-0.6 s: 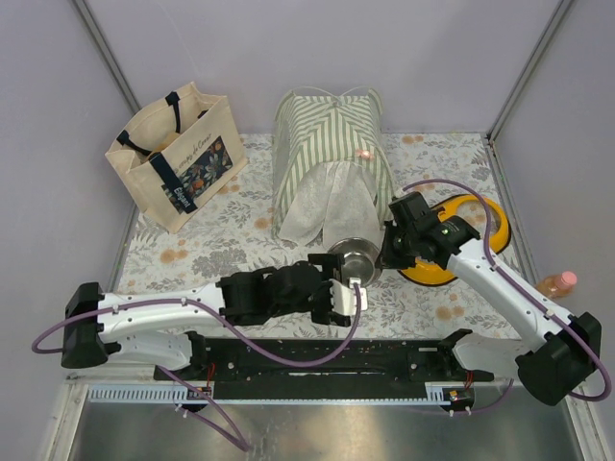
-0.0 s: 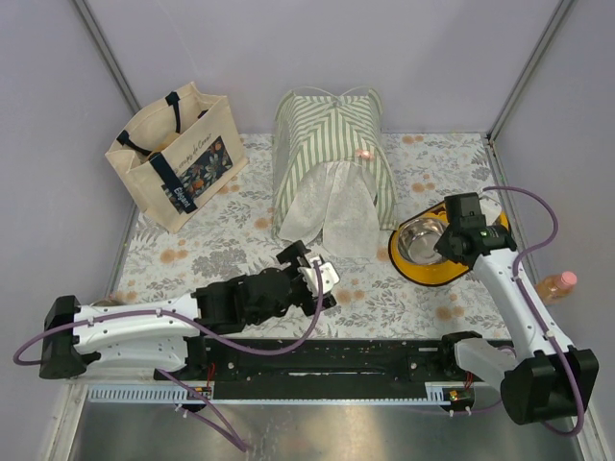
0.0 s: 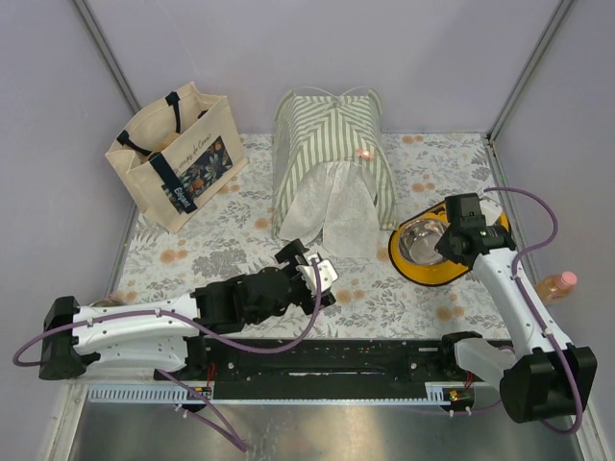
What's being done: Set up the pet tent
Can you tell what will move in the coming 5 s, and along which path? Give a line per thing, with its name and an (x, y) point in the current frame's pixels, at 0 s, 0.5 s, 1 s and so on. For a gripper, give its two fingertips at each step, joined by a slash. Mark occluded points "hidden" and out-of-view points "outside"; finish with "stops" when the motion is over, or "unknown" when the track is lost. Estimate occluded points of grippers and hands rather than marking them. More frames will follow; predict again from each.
steel pet bowl: (103, 321) (103, 321) (103, 321) (101, 325) (100, 329) (100, 329) (106, 332) (183, 272) (262, 267) (337, 266) (344, 270)
robot's left gripper: (308, 250)/(330, 283) (287, 240)/(316, 267) (276, 239)/(306, 261) (177, 247)/(211, 234) (123, 289)/(139, 265) (114, 309)/(121, 294) (120, 308)/(120, 308) (191, 252)/(192, 251) (292, 276)/(293, 276) (341, 294)/(341, 295) (344, 296)/(344, 297)
robot's right gripper: (447, 252)/(447, 252) (449, 249)/(449, 249) (442, 242)/(466, 261) (443, 233)/(466, 251) (437, 233)/(460, 250) (436, 234)/(459, 250) (438, 232)/(461, 248) (438, 232)/(462, 249) (394, 227)/(417, 238) (349, 234)/(371, 238) (357, 252)/(361, 253)

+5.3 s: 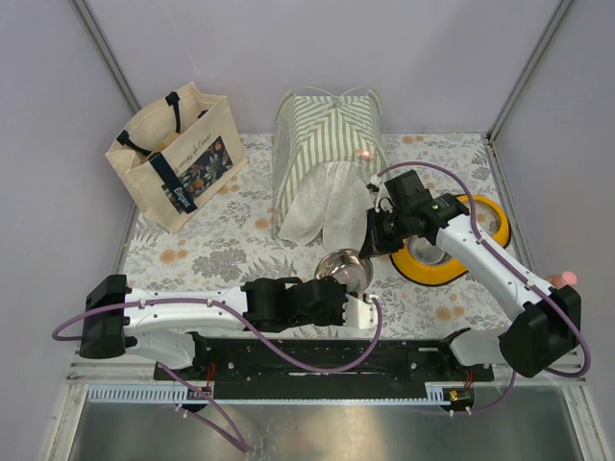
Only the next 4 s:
steel pet bowl: (343, 272) (365, 260) (432, 230) (469, 218) (478, 217) stops
robot's left gripper: (343, 299)/(343, 300) (342, 271)/(349, 309) (310, 251)/(331, 285) (287, 240)/(314, 266) (281, 236)/(308, 258) (281, 236)/(308, 258) (269, 236)/(299, 253) (235, 239)/(270, 248) (210, 247)/(247, 255)
robot's right gripper: (361, 257)/(361, 257) (384, 250)/(384, 250) (473, 223)/(473, 223) (498, 220)/(498, 220) (502, 218)/(502, 218) (489, 210)/(506, 229) (481, 209)/(505, 234) (466, 223)/(499, 245) (494, 252)/(534, 272)

